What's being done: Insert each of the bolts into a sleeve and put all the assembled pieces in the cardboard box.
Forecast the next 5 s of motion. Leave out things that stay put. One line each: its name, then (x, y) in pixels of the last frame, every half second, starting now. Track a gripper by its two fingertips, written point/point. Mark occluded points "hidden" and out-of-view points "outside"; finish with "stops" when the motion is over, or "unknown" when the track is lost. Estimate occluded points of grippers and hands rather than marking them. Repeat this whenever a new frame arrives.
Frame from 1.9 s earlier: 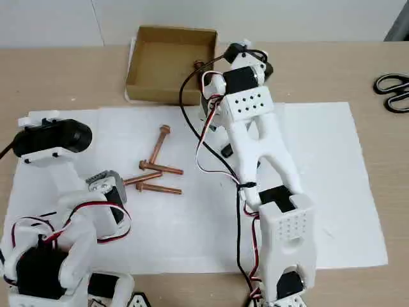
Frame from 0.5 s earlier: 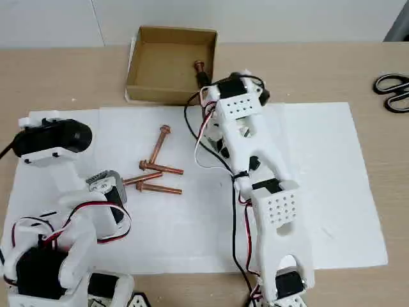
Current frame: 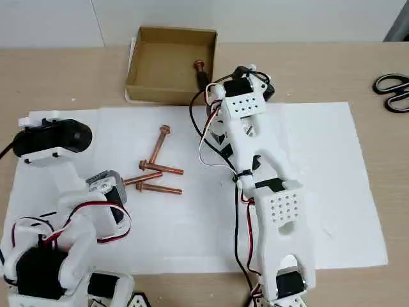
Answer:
black sleeve: (228, 150) (228, 150) (226, 148) (221, 137) (226, 132) (248, 150) (270, 180) (284, 197) (287, 196) (290, 196) (291, 196)
left gripper: (107, 171)/(112, 171) (107, 171)/(112, 171) (107, 171)/(112, 171) (107, 171)/(112, 171) (107, 160)/(112, 160) (115, 154)/(121, 154) (130, 156)/(135, 157) (141, 167)/(148, 168) (138, 153)/(153, 155) (140, 143)/(158, 146) (146, 141)/(163, 144)
right gripper: (219, 145)/(238, 139) (220, 150)/(237, 143) (219, 149)/(234, 143) (214, 136)/(228, 132) (219, 132)/(233, 127) (240, 149)/(255, 145) (263, 179)/(278, 175) (276, 196)/(292, 193) (280, 195)/(295, 192) (282, 195)/(298, 192) (283, 195)/(299, 192)

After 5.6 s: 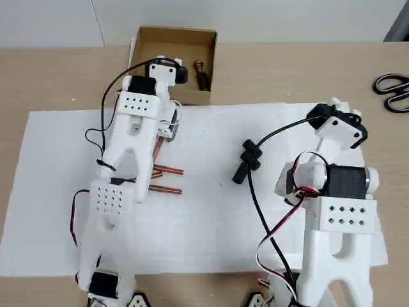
copper bolt: (159, 145) (159, 145) (159, 145) (158, 135) (149, 92) (129, 67) (110, 118) (111, 162) (150, 178) (169, 168) (183, 154)
black sleeve: (292, 196) (294, 195) (295, 196) (295, 196) (295, 196) hidden (256, 192) (242, 208) (232, 207) (204, 207) (203, 203)
left gripper: (153, 138)/(170, 141) (154, 136)/(167, 140) (158, 136)/(166, 139) (157, 127)/(165, 129) (146, 81)/(155, 82) (126, 52)/(137, 53) (100, 100)/(113, 98) (96, 146)/(109, 140) (139, 160)/(152, 157) (158, 150)/(173, 146) (173, 137)/(188, 134)
right gripper: (284, 195)/(300, 192) (287, 195)/(302, 191) (288, 195)/(303, 192) (288, 195)/(303, 192) (283, 196)/(299, 192) (261, 199)/(279, 194) (245, 201)/(265, 194) (228, 212)/(250, 203) (220, 212)/(241, 201) (194, 214)/(214, 201) (192, 209)/(213, 195)

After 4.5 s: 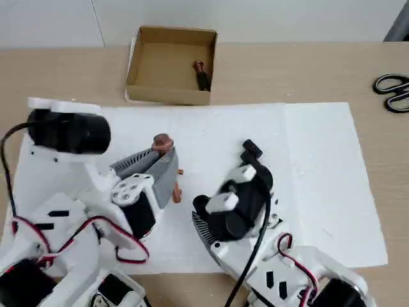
copper bolt: (169, 168) (183, 154) (187, 152) (191, 151) (194, 149) (205, 162) (207, 172) (208, 173) (214, 175) (218, 173) hidden
black sleeve: (204, 207) (203, 203) (204, 197) (204, 192) (204, 186) (216, 180) hidden hidden (213, 180) (219, 177) hidden
left gripper: (158, 150)/(173, 146) (173, 137)/(188, 134) (176, 135)/(191, 133) (180, 133)/(195, 131) (183, 132)/(198, 129) (194, 151)/(208, 149) (196, 162)/(211, 163) (197, 164)/(214, 168) (201, 168)/(222, 179) (204, 164)/(228, 175) (203, 137)/(225, 141)
right gripper: (194, 214)/(214, 201) (192, 209)/(213, 195) (192, 203)/(213, 189) (193, 197)/(213, 183) (193, 191)/(213, 177) (203, 190)/(224, 174) (202, 189)/(222, 173) (203, 189)/(223, 173) (207, 186)/(226, 171) (212, 183)/(231, 166) (206, 191)/(226, 175)

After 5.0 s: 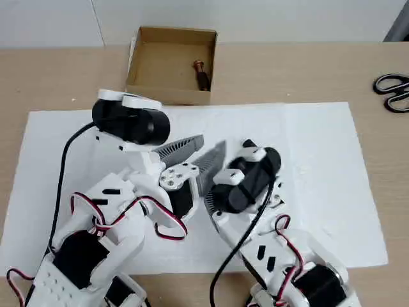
copper bolt: hidden (217, 176) hidden (235, 129) (204, 78) (205, 61) hidden hidden hidden hidden hidden
left gripper: (203, 137)/(225, 141) (152, 110)/(158, 111) (123, 132)/(128, 134) (111, 146)/(116, 146) (111, 150)/(116, 150) (111, 152)/(116, 152) (111, 152)/(116, 152) (111, 153)/(117, 153) (111, 153)/(117, 154) (111, 153)/(117, 154) (109, 158)/(114, 158)
right gripper: (206, 191)/(226, 175) (207, 181)/(228, 172) (232, 171)/(248, 164) (227, 132)/(243, 128) (199, 81)/(213, 77) (197, 65)/(210, 61) (189, 71)/(202, 67) (182, 76)/(194, 71) (178, 78)/(194, 73) (177, 63)/(199, 55) (182, 66)/(205, 58)

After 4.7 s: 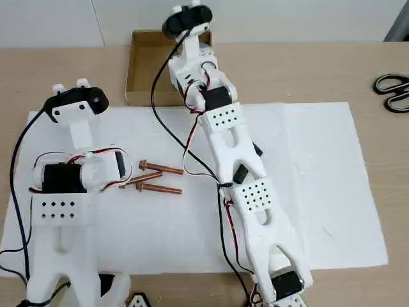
black sleeve: hidden (251, 161) (251, 161) (251, 161) (251, 161) (251, 161) (251, 161) (249, 162) (247, 165) (244, 168) (244, 169)
black sleeve: (241, 173) (241, 173) hidden (241, 173) (241, 173) (241, 173) (241, 173) (240, 174) (238, 177) (236, 180) (236, 180)
left gripper: (111, 153)/(117, 154) (107, 161)/(113, 161) (106, 167)/(112, 167) (107, 173)/(113, 173) (107, 175)/(113, 175) (107, 172)/(113, 172) (108, 168)/(113, 168) (108, 166)/(114, 166) (109, 168)/(114, 168) stops
right gripper: (177, 53)/(202, 44) (185, 75)/(207, 67) (195, 90)/(215, 83) (210, 113)/(223, 105) (228, 138)/(237, 127) (241, 154)/(250, 139) (248, 159)/(257, 142) (251, 160)/(260, 141) stops

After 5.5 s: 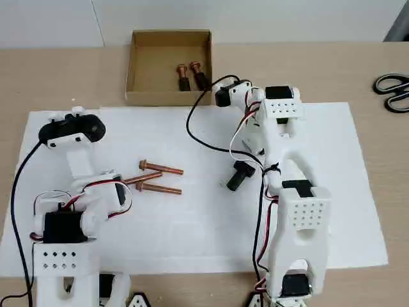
black sleeve: (259, 150) (259, 151) (270, 148) (281, 145) (306, 182) (322, 205) (328, 213) stops
left gripper: (111, 173)/(116, 173) (110, 168)/(116, 168) (108, 158)/(114, 158) (105, 148)/(112, 148) (107, 149)/(112, 149) (105, 155)/(111, 156) (107, 152)/(113, 155) (117, 170)/(125, 171) (123, 181)/(137, 182) (129, 191)/(146, 189) (135, 201)/(156, 195)
right gripper: (253, 159)/(262, 143) (254, 154)/(263, 143) (265, 151)/(274, 140) (275, 148)/(284, 137) (300, 182)/(311, 172) (315, 205)/(328, 196) (321, 212)/(334, 204) stops

